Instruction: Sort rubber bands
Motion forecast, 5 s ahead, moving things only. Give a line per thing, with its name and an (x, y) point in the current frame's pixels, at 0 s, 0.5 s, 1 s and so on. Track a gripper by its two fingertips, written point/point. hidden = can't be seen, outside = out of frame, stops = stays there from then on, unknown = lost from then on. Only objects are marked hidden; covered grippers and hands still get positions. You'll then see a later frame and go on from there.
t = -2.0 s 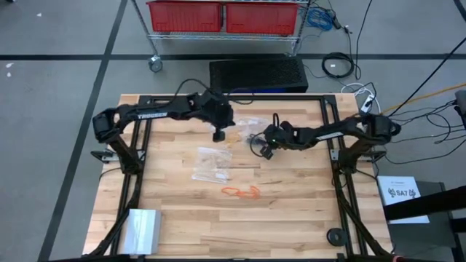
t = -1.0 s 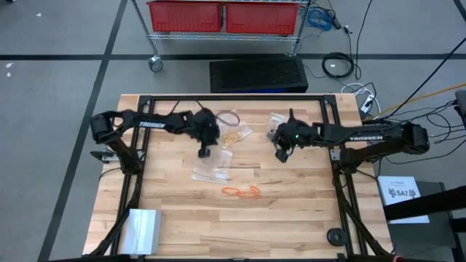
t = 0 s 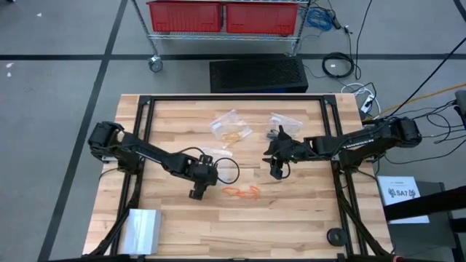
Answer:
clear empty zip bag: (213, 164) (218, 162) (232, 156) (242, 148) (245, 142) (245, 141) (244, 138) (240, 135) (238, 135) stops
robot's left gripper: (210, 176)/(207, 183) (213, 173)/(213, 173) (221, 161)/(221, 161) (234, 150)/(234, 150) (236, 139)/(236, 139) (238, 141)/(238, 141) (237, 135)/(237, 136) (233, 126)/(232, 130) stops
robot's right gripper: (262, 159)/(264, 154) (263, 159)/(264, 154) (261, 165)/(262, 160) (260, 165)/(260, 160) (251, 151)/(253, 143) (243, 144)/(245, 137) (242, 138)/(242, 137) (251, 132)/(251, 132) (249, 132)/(249, 132) stops

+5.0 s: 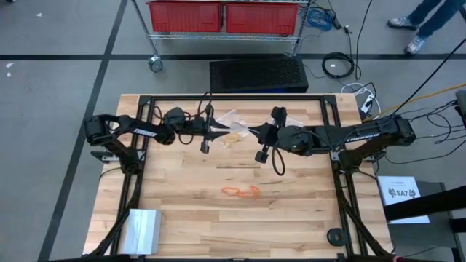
robot's left gripper: (230, 128)/(230, 132) (230, 130)/(230, 130) (229, 119)/(229, 126) (229, 117)/(229, 126) (227, 113)/(227, 122) (223, 122)/(223, 125) (222, 123)/(222, 124) (225, 120)/(224, 126) (225, 122)/(225, 123) stops
robot's right gripper: (249, 128)/(249, 128) (249, 128)/(249, 128) (248, 125)/(248, 125) (248, 123)/(248, 123) (248, 123)/(248, 123) (250, 122)/(250, 122) (250, 121)/(250, 121) (250, 121)/(250, 121) (250, 121)/(250, 121) (251, 122)/(252, 121) (253, 122)/(256, 117)

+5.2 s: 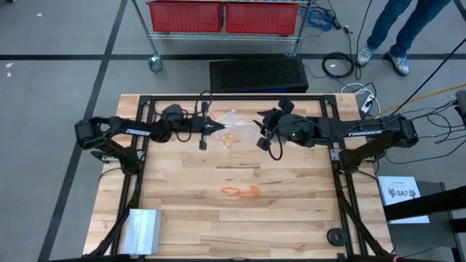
robot's right gripper: (254, 120)/(258, 114) (235, 130)/(237, 124) (226, 131)/(228, 125) (228, 127)/(228, 127) (236, 128)/(236, 128) (252, 135)/(252, 135) (256, 139)/(257, 138) (244, 132)/(244, 132) (243, 134)/(243, 134) (243, 130)/(243, 130) (242, 126)/(242, 126)

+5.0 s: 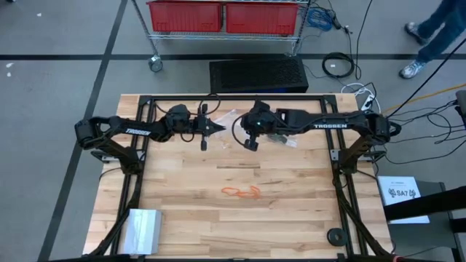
robot's right gripper: (242, 126)/(242, 126) (242, 127)/(242, 127) (241, 129)/(241, 129) (241, 129)/(241, 129) (240, 131)/(240, 131) (238, 133)/(238, 133) (238, 135)/(238, 135) (242, 131)/(242, 130) stops

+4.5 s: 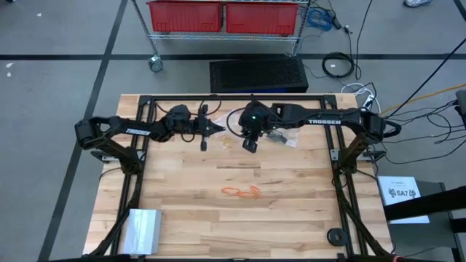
robot's right gripper: (240, 136)/(241, 132) (240, 133)/(240, 132) (241, 126)/(241, 126) (241, 129)/(241, 129) (242, 125)/(243, 123) (239, 134)/(239, 134) (240, 129)/(240, 129) (240, 133)/(240, 133) (237, 136)/(238, 135) (230, 139)/(231, 135) (230, 138)/(231, 137)

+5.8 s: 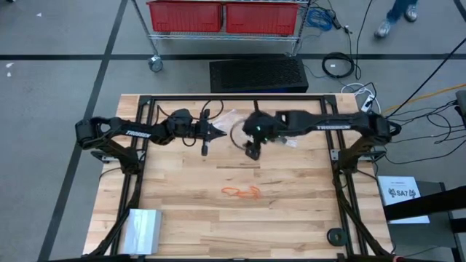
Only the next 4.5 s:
orange rubber band: (255, 191) hidden hidden hidden hidden hidden hidden hidden (234, 136) (231, 137)
orange rubber band: (245, 194) hidden hidden (245, 194) (245, 194) (245, 193) (245, 187) hidden (252, 183) (252, 183)
robot's right gripper: (242, 144)/(245, 135) (253, 186)/(258, 178) (250, 188)/(253, 183) (250, 176)/(250, 176) (252, 180)/(256, 174) (250, 178)/(255, 170) (250, 173)/(250, 173) (244, 143)/(244, 143) (239, 139)/(239, 139) (236, 144)/(236, 144)

